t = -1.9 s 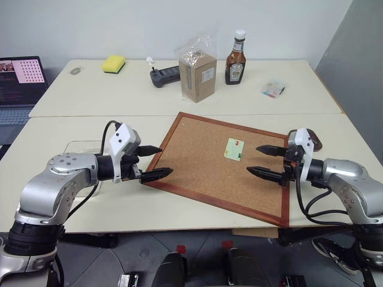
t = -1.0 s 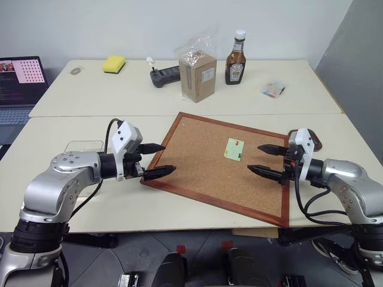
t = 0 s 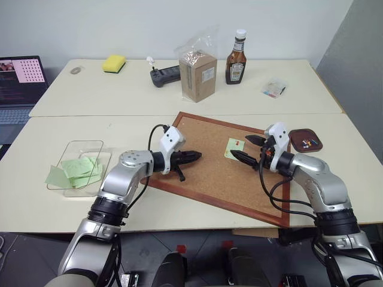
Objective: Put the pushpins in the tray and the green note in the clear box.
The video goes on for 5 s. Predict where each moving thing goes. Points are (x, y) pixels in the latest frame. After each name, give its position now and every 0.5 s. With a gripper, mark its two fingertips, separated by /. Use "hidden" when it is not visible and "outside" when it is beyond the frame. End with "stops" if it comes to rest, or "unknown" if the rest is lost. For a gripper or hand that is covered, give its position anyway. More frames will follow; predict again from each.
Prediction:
red pushpin: (237, 143) (237, 143) (236, 143) (237, 142) (237, 135) hidden hidden hidden (299, 140) stops
left gripper: (199, 153)/(202, 155) (201, 157)/(203, 159) (203, 161)/(205, 163) stops
right gripper: (245, 137)/(230, 151) (240, 138)/(231, 147) (236, 140)/(233, 144) (234, 139)/(234, 141) (245, 129)/(244, 131) (286, 118)/(284, 120) (291, 119)/(282, 119) (296, 119)/(280, 119) (265, 135)/(251, 145) (239, 147)/(229, 161) (235, 151)/(230, 158)

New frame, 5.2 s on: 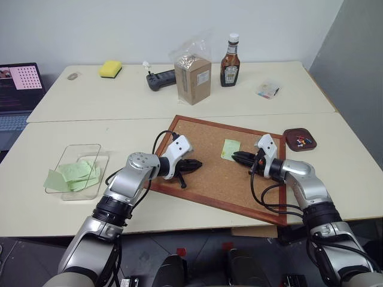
green pushpin: (236, 156) (239, 150) (256, 129) hidden hidden hidden (301, 138) (301, 138) (301, 138) (302, 138) (304, 137)
yellow pushpin: (223, 154) (223, 154) (223, 154) (223, 154) (223, 154) (223, 154) (223, 154) (223, 153) (222, 153) (224, 135) (223, 134)
green paper note: (230, 149) (231, 150) (231, 150) (231, 150) (231, 150) (231, 150) (231, 150) (231, 150) (231, 150) (234, 138) (234, 136)
left gripper: (200, 162)/(202, 164) (200, 162)/(202, 164) (200, 162)/(202, 164) (200, 162)/(202, 164) (201, 162)/(203, 164) (201, 162)/(203, 164) (201, 162)/(202, 164) (200, 162)/(202, 164) (200, 162)/(202, 164) (201, 158)/(203, 161) (199, 147)/(205, 152)
right gripper: (233, 153)/(232, 157) (238, 147)/(237, 149) (262, 128)/(260, 130) (291, 134)/(289, 136) (286, 125)/(275, 130) (274, 122)/(257, 132) (233, 143)/(222, 159) (223, 148)/(216, 159) (220, 150)/(217, 153) (222, 132)/(220, 133) (221, 132)/(220, 134)

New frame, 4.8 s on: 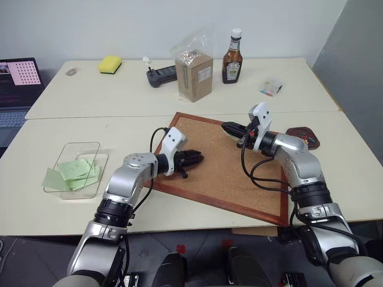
yellow pushpin: (224, 127) (221, 146) (217, 168) (219, 146) (218, 124) (217, 117) (215, 115) (212, 115) (209, 115) hidden hidden
green paper note: (235, 133) (232, 141) (227, 172) (223, 159) (221, 139) (223, 133) (221, 132) (217, 132) (214, 132) (225, 142) (236, 152)
left gripper: (201, 152)/(204, 157) (195, 140)/(206, 145) (211, 147)/(221, 153) (199, 134)/(206, 137) (209, 134)/(217, 138) (206, 136)/(216, 141) (206, 136)/(215, 140) (210, 134)/(216, 137) (214, 133)/(218, 135) (223, 142)/(227, 144) (233, 151)/(236, 153)
right gripper: (222, 124)/(221, 126) (218, 144)/(218, 147) (213, 167)/(214, 169) (217, 144)/(217, 147) (216, 121)/(215, 124) (215, 114)/(214, 117) (213, 113)/(212, 116) (210, 113)/(209, 116) (208, 113)/(206, 116) (251, 117)/(249, 119) (294, 120)/(292, 122)

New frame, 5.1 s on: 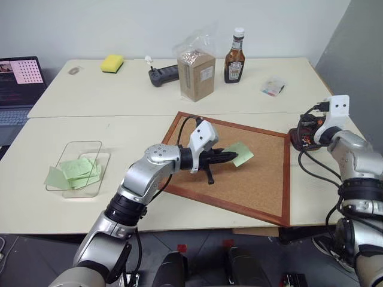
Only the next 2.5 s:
green paper note: (238, 154) (238, 155) (240, 156) (236, 152) (137, 115) (75, 142)
left gripper: (235, 153)/(238, 155) (235, 154)/(238, 156) (237, 155)/(240, 157) (233, 151)/(236, 152) (134, 117)/(137, 118) (76, 145)/(81, 142)
right gripper: (302, 121)/(301, 123) (297, 131)/(296, 133) (302, 129)/(291, 132) (307, 125)/(291, 126) (242, 122)/(233, 145) (215, 128)/(210, 157)

